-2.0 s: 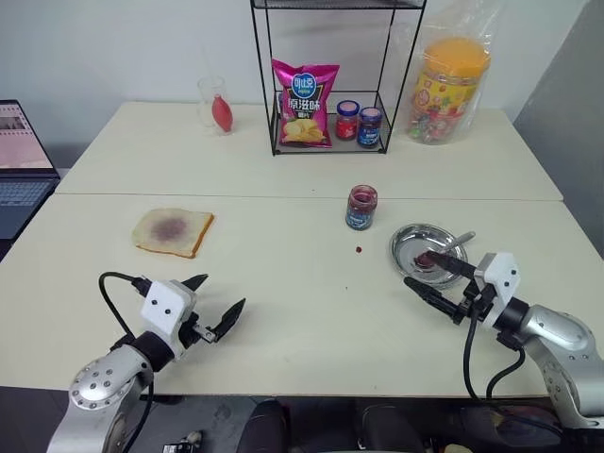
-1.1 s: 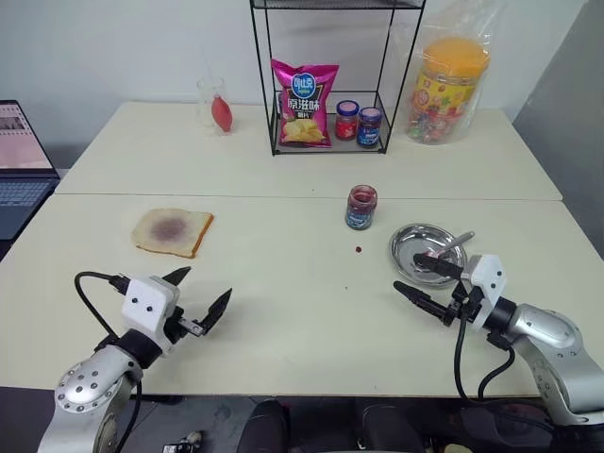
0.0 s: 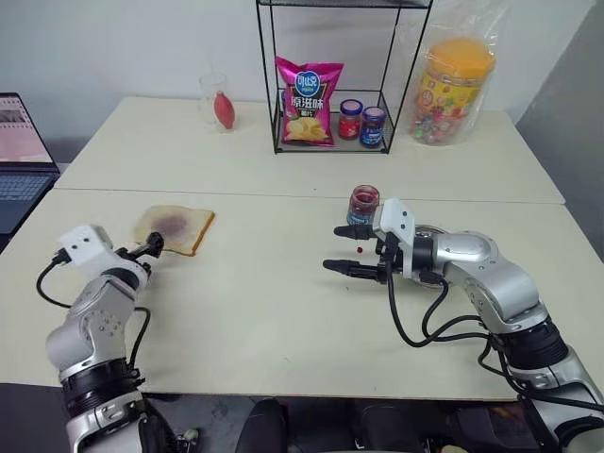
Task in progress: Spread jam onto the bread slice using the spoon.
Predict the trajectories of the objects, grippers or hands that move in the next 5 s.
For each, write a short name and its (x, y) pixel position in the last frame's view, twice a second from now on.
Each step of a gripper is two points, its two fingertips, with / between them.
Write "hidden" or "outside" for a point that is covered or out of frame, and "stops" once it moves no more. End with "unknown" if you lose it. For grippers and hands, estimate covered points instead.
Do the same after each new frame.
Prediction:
bread slice: (173, 232) (173, 232) (175, 228) (176, 227) (273, 215) (294, 296) (282, 283) stops
left gripper: (143, 255)/(157, 236) (160, 245)/(171, 229) (157, 240)/(160, 237) (156, 237)/(159, 234) (244, 202)/(247, 205) (278, 275)/(282, 279) (266, 264)/(270, 268) (255, 253)/(265, 269) (246, 231)/(261, 261) (316, 237)/(319, 287) (336, 247)/(336, 299)
right gripper: (333, 230)/(323, 263) (331, 233)/(321, 267) (333, 236)/(324, 269) (340, 235)/(330, 269) (376, 245)/(368, 280) (381, 267)/(377, 306) (376, 269)/(370, 308) (373, 270)/(367, 310) (403, 257)/(390, 289) (499, 223)/(469, 225) (464, 242)/(454, 228)

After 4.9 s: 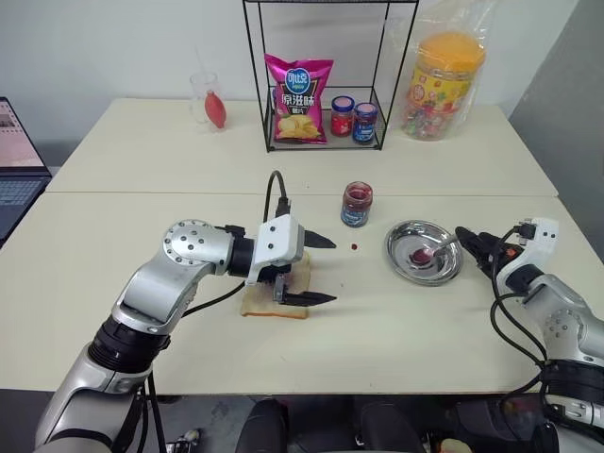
metal spoon: (438, 247) (438, 246) (436, 240) (441, 239) (443, 222) (435, 192) (372, 168) (358, 176) (354, 188) (359, 185) (363, 179)
left gripper: (337, 246)/(337, 298) (333, 249)/(333, 301) (331, 249)/(331, 300) (330, 249)/(330, 300) (315, 238)/(320, 287) (292, 223)/(305, 268) (279, 225)/(299, 264) (268, 230)/(287, 270) stops
right gripper: (468, 243)/(458, 229) (448, 238)/(440, 224) (446, 225)/(441, 214) (451, 220)/(447, 213) (453, 201)/(449, 194) (444, 164)/(441, 159) (369, 138)/(365, 140) (350, 152)/(346, 154) (345, 167)/(341, 169) (355, 165)/(351, 165) (367, 156)/(364, 153)

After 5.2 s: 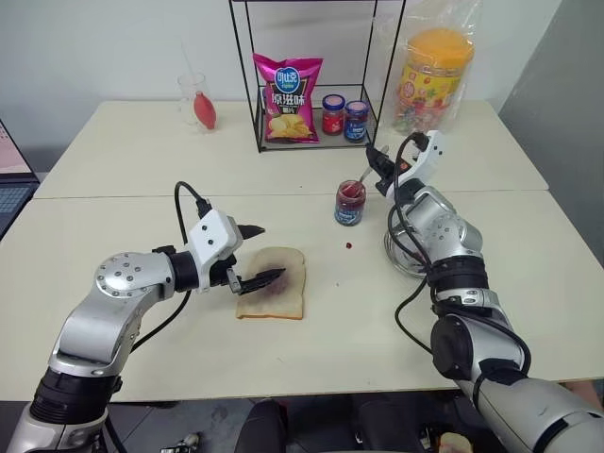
metal spoon: (363, 176) (364, 179) (368, 175) (368, 161) (330, 180) (252, 260) (252, 260) (259, 260) (265, 257) (268, 255) (269, 254)
left gripper: (265, 230)/(286, 269) (265, 230)/(286, 269) (265, 229)/(286, 268) (254, 232)/(276, 270) (226, 256)/(249, 294) (195, 301)/(219, 339) (194, 282)/(221, 319) (199, 283)/(224, 319) (204, 285)/(228, 321) stops
right gripper: (371, 151)/(368, 147) (375, 157)/(370, 155) (382, 153)/(377, 149) (380, 137)/(376, 132) (332, 151)/(329, 148) (232, 233)/(229, 236) (230, 233)/(225, 240) (237, 236)/(231, 243) (244, 235)/(239, 241) (249, 231)/(244, 236) (254, 226)/(249, 231)

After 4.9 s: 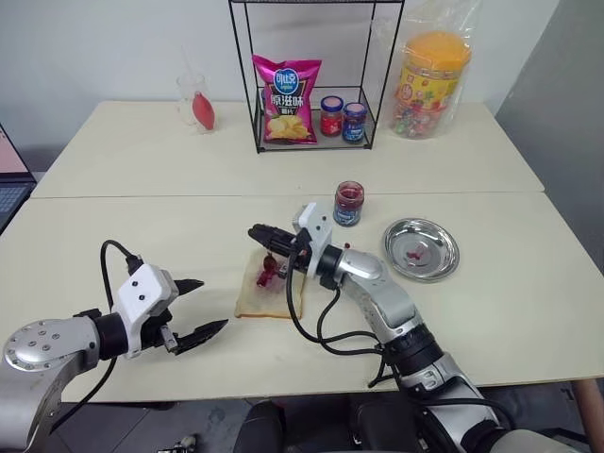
metal spoon: (270, 253) (274, 260) (281, 267) (281, 263) (284, 252) (272, 256) (277, 253) (259, 241) (253, 246) (263, 255) (264, 260)
right gripper: (253, 227)/(248, 232) (264, 231)/(261, 232) (277, 240)/(274, 238) (277, 235)/(274, 234) (281, 225)/(278, 223) (266, 225)/(263, 223) (271, 224)/(268, 222) (248, 211)/(245, 209) (239, 217)/(236, 215) (251, 226)/(248, 225) (253, 230)/(249, 229)

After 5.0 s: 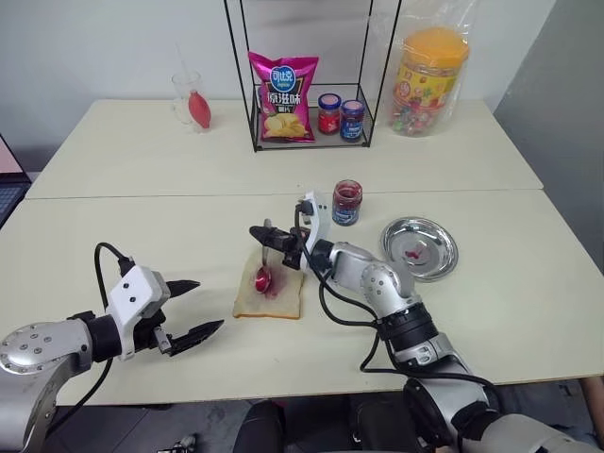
metal spoon: (264, 260) (274, 260) (268, 260) (271, 260) (279, 243) (268, 209) (367, 189) (441, 206) (441, 227) (441, 242) (443, 244)
left gripper: (201, 284)/(225, 320) (201, 283)/(225, 320) (200, 284)/(224, 321) (200, 284)/(225, 321) (198, 285)/(222, 322) (200, 265)/(224, 305) (266, 231)/(285, 279) (319, 232)/(330, 283) (325, 227)/(341, 274) (316, 233)/(331, 278) (258, 247)/(279, 288)
right gripper: (253, 230)/(249, 229) (265, 231)/(262, 229) (257, 230)/(254, 229) (262, 232)/(260, 231) (273, 213)/(270, 211) (258, 172)/(255, 170) (369, 155)/(366, 151) (452, 180)/(449, 176) (454, 204)/(449, 197) (461, 225)/(448, 212) (454, 227)/(440, 231)

